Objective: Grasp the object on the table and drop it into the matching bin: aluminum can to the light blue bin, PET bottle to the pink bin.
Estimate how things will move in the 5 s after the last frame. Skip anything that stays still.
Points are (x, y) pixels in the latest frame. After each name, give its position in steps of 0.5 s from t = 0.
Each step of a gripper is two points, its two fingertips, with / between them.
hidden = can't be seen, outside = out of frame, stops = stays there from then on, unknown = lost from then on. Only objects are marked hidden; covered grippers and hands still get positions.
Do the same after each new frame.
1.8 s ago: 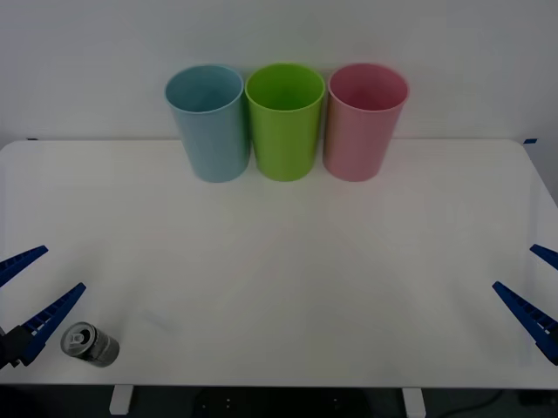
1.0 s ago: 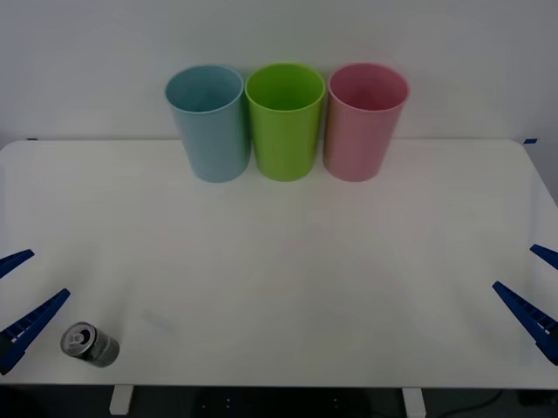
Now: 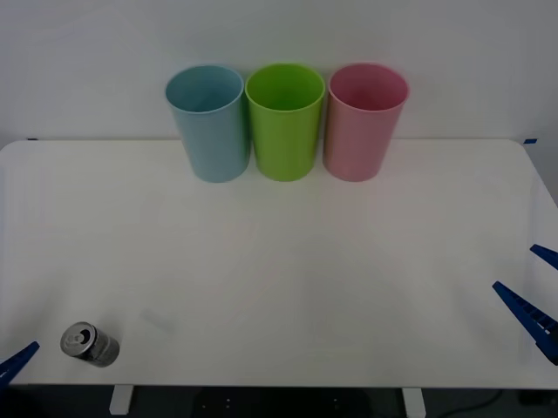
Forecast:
aluminum can: (90, 345) (90, 345) (90, 345) (90, 345) (90, 345) (90, 345) (90, 345) (90, 345) (90, 340) (91, 335) (89, 322)
robot's left gripper: (32, 341)/outside (24, 370)/outside (33, 391)/outside (66, 384)/(33, 343) (89, 373)/(58, 333) (103, 365)/(72, 327) (119, 360)/(89, 323) (130, 356)/(99, 321) (123, 346)/(105, 326) (114, 335)/(112, 332) (107, 315)/(104, 313)

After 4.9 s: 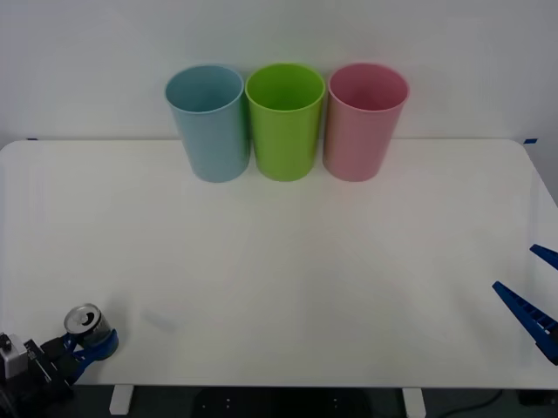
aluminum can: (92, 331) (82, 296) (72, 261) (66, 221) (78, 160) (90, 106) (111, 71) (142, 48) (172, 31) (190, 29) hidden
robot's left gripper: (110, 324)/(108, 322) (94, 293)/(91, 291) (78, 263)/(75, 262) (85, 214)/(82, 212) (97, 153)/(95, 152) (105, 100)/(102, 100) (123, 56)/(120, 56) (153, 41)/(150, 41) (182, 32)/(179, 31) (202, 31)/(199, 30) (214, 31)/(191, 28)

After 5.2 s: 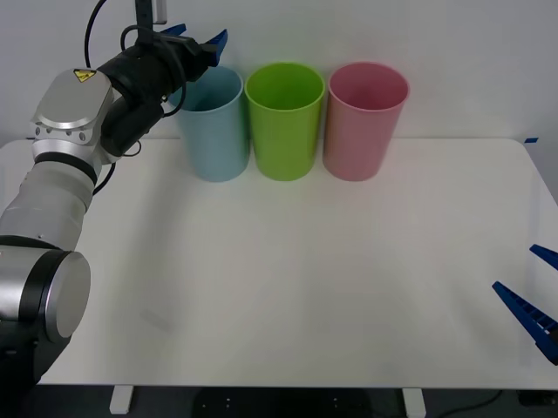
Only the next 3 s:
robot's left gripper: (221, 31)/(184, 27) (223, 33)/(178, 28) (202, 44)/(157, 39) (168, 78)/(125, 65) (121, 124)/(78, 102) (88, 175)/(44, 143) (56, 225)/(12, 188)

